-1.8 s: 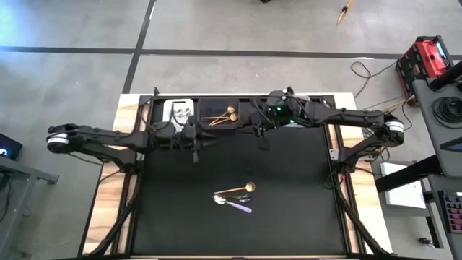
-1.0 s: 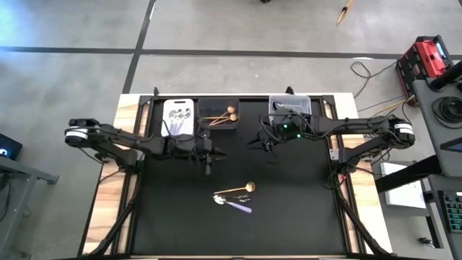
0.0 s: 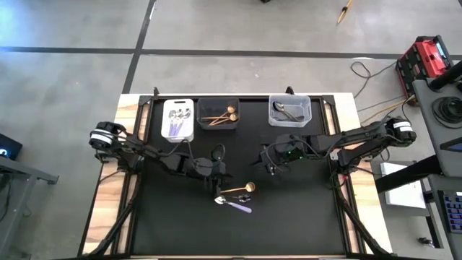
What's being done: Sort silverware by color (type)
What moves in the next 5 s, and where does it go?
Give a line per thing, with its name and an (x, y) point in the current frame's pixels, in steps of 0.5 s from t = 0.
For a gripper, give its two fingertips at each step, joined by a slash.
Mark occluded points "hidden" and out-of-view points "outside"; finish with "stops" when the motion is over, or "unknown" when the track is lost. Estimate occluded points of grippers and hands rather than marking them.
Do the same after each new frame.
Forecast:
left gripper: (233, 176)/(230, 182) (236, 176)/(231, 183) (238, 177)/(232, 186) (236, 183)/(231, 195) (232, 190)/(228, 201) (228, 194)/(224, 205) (227, 195)/(224, 205) (226, 194)/(222, 205) (221, 192)/(217, 203) stops
right gripper: (250, 164)/(253, 168) (253, 166)/(256, 170) (255, 167)/(258, 172) (254, 172)/(257, 178) (252, 182)/(253, 188) (250, 190)/(251, 197) (240, 197)/(240, 206) (234, 199)/(233, 210) (232, 200)/(231, 210) stops

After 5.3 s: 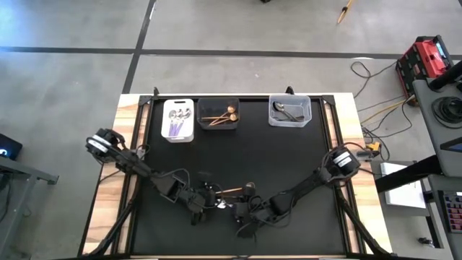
purple-handled spoon: (234, 206) (234, 206) (234, 207) (234, 208) (229, 210) (225, 195) (226, 171) (226, 146) (227, 120) (218, 107) (204, 108)
left gripper: (222, 194)/(218, 206) (215, 194)/(212, 206) (211, 194)/(207, 204) (208, 191)/(207, 197) (203, 184)/(202, 191) (197, 175)/(197, 182) (192, 166)/(192, 172) (186, 154)/(188, 160) (181, 142)/(185, 147) (185, 128)/(188, 133) (183, 117)/(187, 123)
right gripper: (231, 204)/(230, 207) (231, 204)/(230, 207) (231, 205)/(230, 208) (231, 206)/(230, 209) (226, 207)/(225, 210) (223, 193)/(223, 196) (223, 169)/(223, 172) (223, 144)/(223, 147) (224, 118)/(224, 121) (215, 106)/(215, 108) (202, 107)/(201, 110)

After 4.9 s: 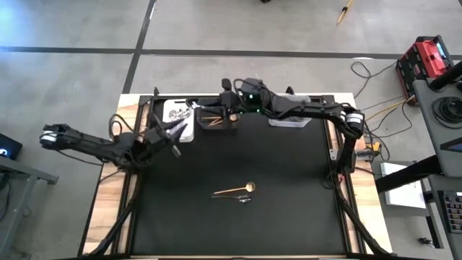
purple-handled spoon: (205, 108) (200, 110) (200, 112) (200, 113) (199, 113) (195, 112) (183, 116) (178, 120) stops
left gripper: (184, 118)/(188, 124) (181, 110)/(186, 117) (188, 107)/(193, 115) (195, 105)/(200, 112) (199, 107)/(201, 109) (193, 103)/(196, 105) (186, 106)/(188, 108) (181, 112)/(183, 114) (179, 116)/(182, 117) stops
right gripper: (202, 106)/(201, 109) (200, 110)/(199, 113) (200, 111)/(200, 114) (201, 112)/(200, 115) (202, 112)/(200, 117) (205, 108)/(201, 121) (219, 106)/(216, 118) (234, 106)/(227, 115) (238, 106)/(230, 114) stops

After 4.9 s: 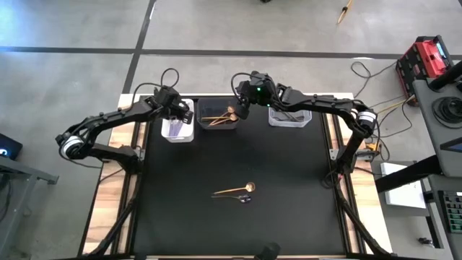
left gripper: (180, 118)/(183, 120) (177, 118)/(184, 121) (177, 118)/(184, 121) (178, 117)/(185, 121) (182, 116)/(188, 121) (190, 122)/(194, 128) (201, 134)/(202, 140) (208, 144)/(208, 150) (209, 151)/(209, 157) (210, 158)/(210, 164) (210, 161)/(210, 167)
right gripper: (238, 106)/(231, 114) (238, 106)/(231, 114) (238, 106)/(231, 114) (238, 108)/(231, 116) (237, 112)/(232, 121) (236, 128)/(233, 137) (236, 151)/(234, 161) (235, 169)/(234, 179) (233, 179)/(232, 188) (231, 188)/(231, 198) (230, 193)/(230, 199)

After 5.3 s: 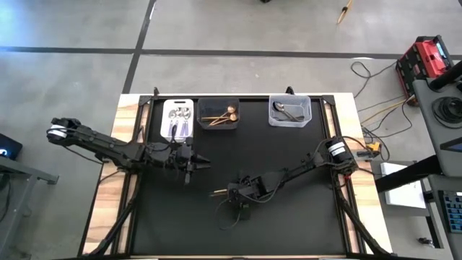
dark metal spoon: (231, 196) (231, 196) (230, 196) (229, 195) (229, 193) (228, 192) (227, 191) (225, 189) (214, 182) (203, 173) (201, 171)
left gripper: (211, 161)/(211, 167) (211, 161)/(211, 167) (211, 161)/(211, 167) (211, 164)/(210, 170) (215, 174)/(209, 183) (218, 182)/(211, 191) (217, 187)/(213, 192) (215, 187)/(214, 190) (214, 179)/(212, 182) (206, 171)/(205, 174) (202, 169)/(202, 172)
right gripper: (229, 194)/(229, 197) (228, 194)/(228, 197) (228, 194)/(228, 197) (226, 194)/(226, 197) (224, 192)/(224, 195) (222, 190)/(222, 193) (222, 190)/(222, 192) (219, 184)/(219, 193) (221, 176)/(219, 194) (230, 179)/(229, 197) (232, 174)/(230, 193)

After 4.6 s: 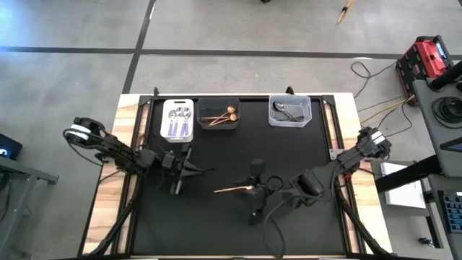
dark metal spoon: (201, 172) (201, 170) (203, 167) (204, 167) (205, 167) (206, 168) (218, 164) (243, 141) (262, 116) (282, 109) (286, 112)
left gripper: (204, 170)/(203, 173) (202, 169)/(201, 172) (203, 166)/(202, 169) (204, 166)/(203, 169) (204, 167)/(203, 170) (207, 165)/(205, 172) (209, 153)/(208, 166) (211, 140)/(211, 152) (217, 123)/(219, 135) (223, 107)/(227, 117) (221, 108)/(225, 118)
right gripper: (232, 181)/(232, 198) (232, 173)/(230, 191) (220, 163)/(219, 183) (214, 161)/(214, 175) (212, 163)/(212, 169) (211, 164)/(211, 167) (221, 157)/(221, 160) (242, 134)/(243, 136) (258, 110)/(260, 111) (276, 103)/(279, 104) (279, 106)/(282, 106)

